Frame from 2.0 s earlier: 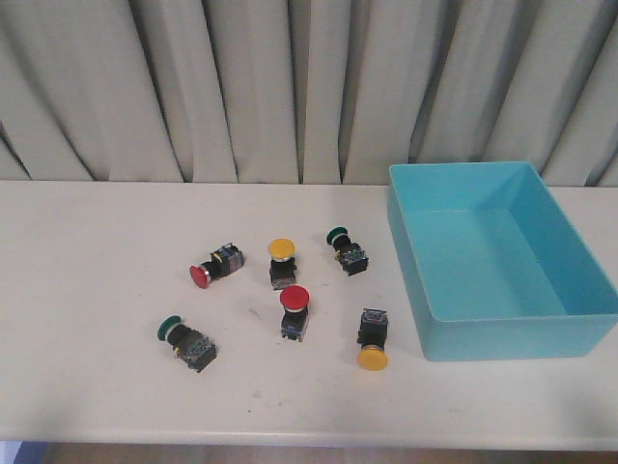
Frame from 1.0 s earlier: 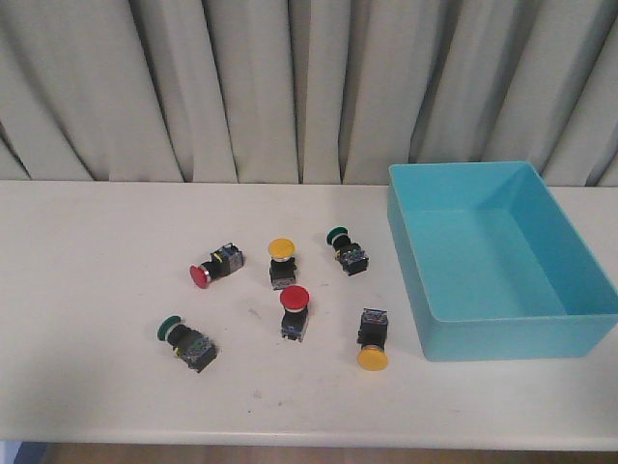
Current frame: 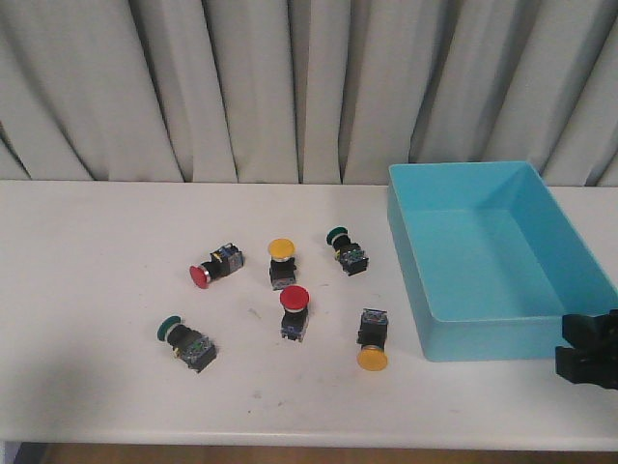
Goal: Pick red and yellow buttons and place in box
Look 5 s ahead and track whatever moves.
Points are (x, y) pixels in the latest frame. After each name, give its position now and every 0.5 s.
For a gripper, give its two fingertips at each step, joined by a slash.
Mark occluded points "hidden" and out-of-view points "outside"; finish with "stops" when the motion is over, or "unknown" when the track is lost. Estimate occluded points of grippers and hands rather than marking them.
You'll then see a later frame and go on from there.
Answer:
red push button: (295, 312) (295, 312) (295, 312) (295, 312) (295, 312) (295, 312) (291, 303) (276, 264) (281, 299) (286, 334) (309, 347)
robot's left gripper: outside (3, 334)/(50, 374) (171, 296)/(198, 331) (260, 271)/(289, 298) (283, 281)/(313, 301) (291, 295)/(320, 312) (293, 295)/(314, 307) (256, 237)/(278, 255) (196, 283)/(215, 306) (296, 309)/(300, 347) (326, 322)/(322, 368)
robot's right gripper: (575, 332)/(610, 328) (561, 334)/outside (563, 341)/outside (563, 341)/outside (563, 340)/outside (563, 340)/outside (563, 340)/outside (563, 340)/outside (551, 352)/(607, 343) (449, 382)/(481, 348) (369, 390)/(377, 327)

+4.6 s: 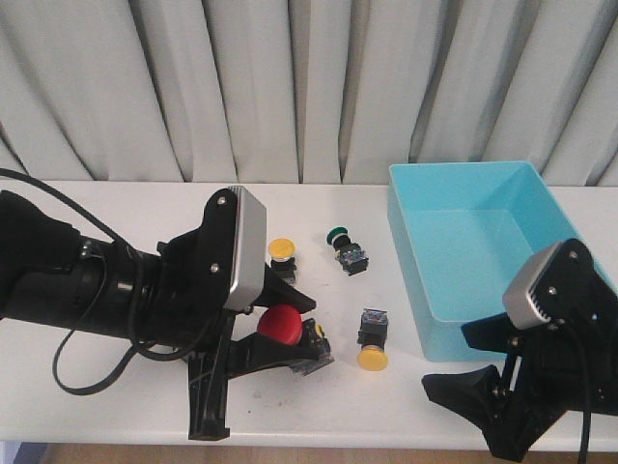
red push button: (295, 339) (312, 349) (317, 350) (317, 348) (398, 305) (524, 260) hidden hidden (505, 300) hidden hidden
robot's left gripper: (306, 314)/(308, 355) (329, 328)/(324, 374) (334, 330)/(329, 377) (335, 328)/(329, 382) (293, 298)/(292, 371) (255, 287)/(259, 348) (255, 289)/(259, 350) (255, 290)/(259, 352) (246, 288)/(258, 344) (213, 292)/(240, 330) (248, 250)/(261, 287)
robot's right gripper: (438, 385)/(466, 347) (355, 393)/(359, 328) (316, 394)/(318, 342) (316, 387)/(317, 353) (371, 359)/(377, 330) (521, 290)/(543, 286) (510, 303)/(531, 302) (499, 319)/(523, 317) (510, 288)/(542, 286) (476, 239)/(511, 227) (465, 324)/(497, 306)

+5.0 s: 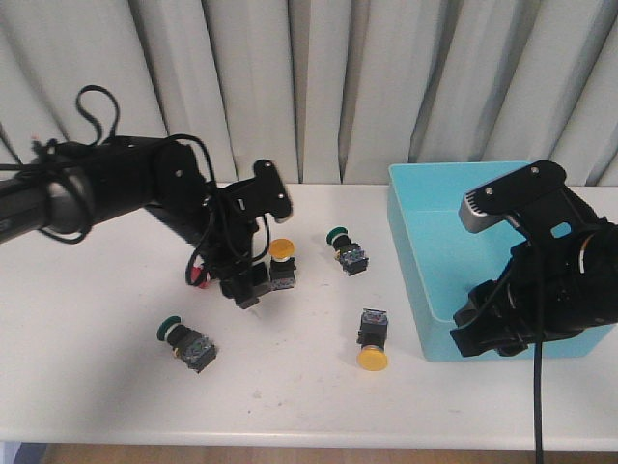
yellow push button: (282, 264) (282, 264) (282, 264) (281, 262) (271, 225) (255, 208) (239, 191) (237, 236) (256, 291) (298, 293) (302, 279)
robot's left gripper: (250, 250)/(263, 287) (272, 241)/(280, 273) (286, 255)/(292, 281) (283, 260)/(287, 277) (273, 212)/(284, 227) (259, 173)/(274, 188) (242, 157)/(262, 175) (202, 241)/(226, 257) (242, 274)/(266, 288) (288, 277)/(310, 288) (291, 258)/(314, 262)
robot's right gripper: (465, 324)/(497, 306) (458, 324)/(489, 305) (458, 324)/(489, 304) (458, 324)/(489, 304) (460, 331)/(491, 311) (460, 331)/(491, 311) (459, 331)/(490, 312) (459, 331)/(490, 312) (459, 331)/(490, 312) (443, 328)/(473, 308) (337, 353)/(363, 293)

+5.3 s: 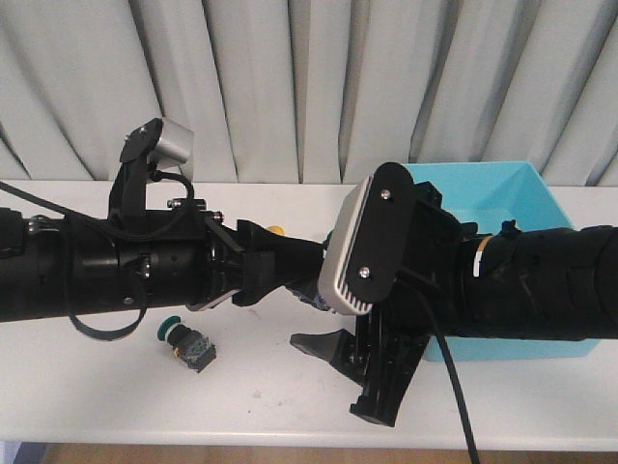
yellow push button: (303, 270) (303, 270) (305, 278) (393, 258) (454, 247) (460, 253) (464, 258) stops
robot's left gripper: (293, 254)/(316, 257) (294, 253)/(317, 255) (291, 253)/(320, 256) (276, 259)/(314, 276) (234, 274)/(263, 318) (233, 277)/(260, 323) (233, 283)/(259, 329) (233, 283)/(259, 329) (233, 283)/(259, 329) (233, 283)/(259, 329) (235, 288)/(256, 324)
robot's right gripper: (306, 329)/(328, 260) (308, 313)/(321, 270) (309, 321)/(321, 280) (378, 305)/(392, 271) (518, 273)/(546, 268) (482, 268)/(506, 266) (457, 269)/(478, 267) (455, 265)/(480, 263) (486, 234)/(517, 233) (606, 318)/outside outside

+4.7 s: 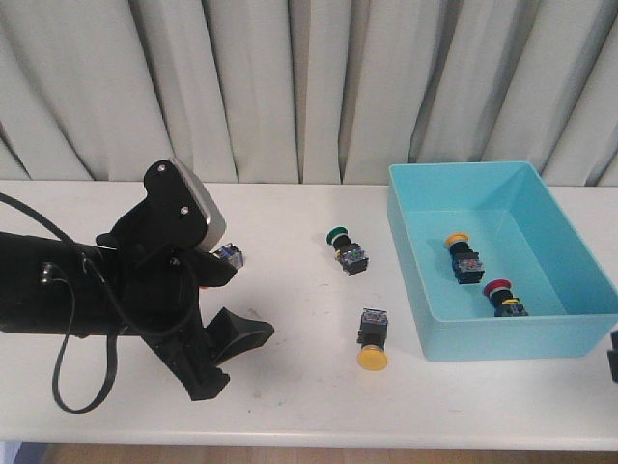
robot's left gripper: (233, 283)/(259, 329) (240, 296)/(251, 314) (246, 305)/(246, 305) (240, 304)/(240, 304) (94, 219)/(94, 219) outside outside outside stops

